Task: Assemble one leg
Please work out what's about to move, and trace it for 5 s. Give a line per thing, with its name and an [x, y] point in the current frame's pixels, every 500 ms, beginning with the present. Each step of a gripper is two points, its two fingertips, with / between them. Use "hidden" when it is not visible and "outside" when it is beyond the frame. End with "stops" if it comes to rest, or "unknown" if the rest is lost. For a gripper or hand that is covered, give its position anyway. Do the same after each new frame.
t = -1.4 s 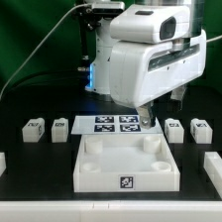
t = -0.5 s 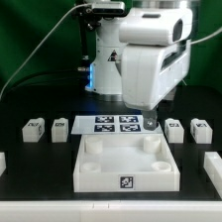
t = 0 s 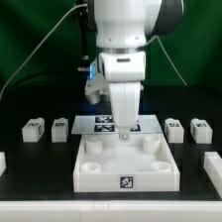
white square tabletop: [126, 163] [126, 162] [125, 162] [125, 161] [142, 170] [162, 179] [166, 180] stops
gripper: [124, 137]/[122, 124] [121, 149]/[120, 136] [120, 144]/[120, 142] [120, 143]/[120, 142] [127, 150]/[127, 149] [156, 161]/[156, 160] [156, 162]/[156, 160] [157, 168]/[154, 155] [157, 169]/[153, 154] [163, 155]/[164, 142] [194, 125]/[216, 117]

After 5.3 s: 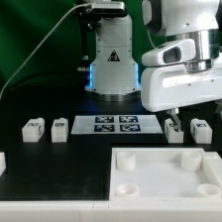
white table leg with tags: [201, 131] [201, 131] [201, 131] [201, 131] [201, 131] [203, 131] [205, 124] [204, 114] [203, 105] [205, 97] [208, 92]
gripper: [185, 131]/[215, 124] [194, 128]/outside [200, 125]/outside [197, 123]/outside [192, 131]/outside [196, 132]/[218, 131] [200, 132]/[214, 132] [199, 132]/[213, 131] [193, 96]/[209, 94] [194, 87]/[211, 85] [206, 84]/outside

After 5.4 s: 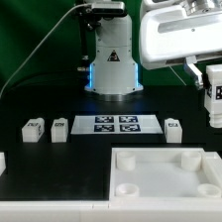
white table leg with tags: [218, 95] [212, 107] [211, 119] [213, 147] [213, 160] [213, 162] [213, 162] [213, 162] [213, 165] [212, 168] [212, 169]
gripper: [209, 87]/outside [202, 98]/outside [200, 103]/outside [204, 138]/outside [204, 152]/outside [204, 152]/outside [203, 152]/outside [203, 152]/outside [203, 149]/outside [201, 158]/[220, 155] [202, 160]/outside

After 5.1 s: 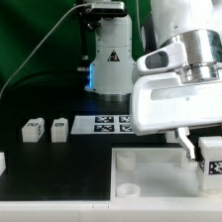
gripper: [202, 160]/outside [189, 164]/outside [188, 164]/outside [189, 152]/outside [187, 157]/outside [196, 158]/outside [201, 157]/outside [198, 155]/[216, 161] [211, 150]/outside [195, 150]/outside [188, 156]/outside

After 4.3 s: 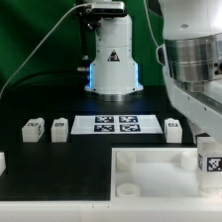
gripper: [206, 148]/outside [191, 154]/outside [191, 159]/outside [205, 158]/outside [202, 159]/[212, 168] [203, 156]/[216, 169] [198, 153]/outside [188, 166]/outside [201, 164]/outside [200, 162]/[215, 169] [201, 160]/[208, 170]

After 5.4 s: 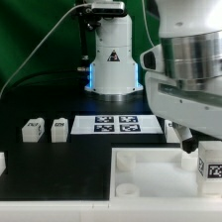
gripper: [193, 153]/outside [186, 159]/outside [193, 163]/outside [201, 160]/outside [202, 158]/[213, 167] [201, 156]/[219, 171] [189, 160]/outside [193, 164]/outside [204, 162]/outside [203, 160]/[217, 169] [207, 159]/[212, 170]

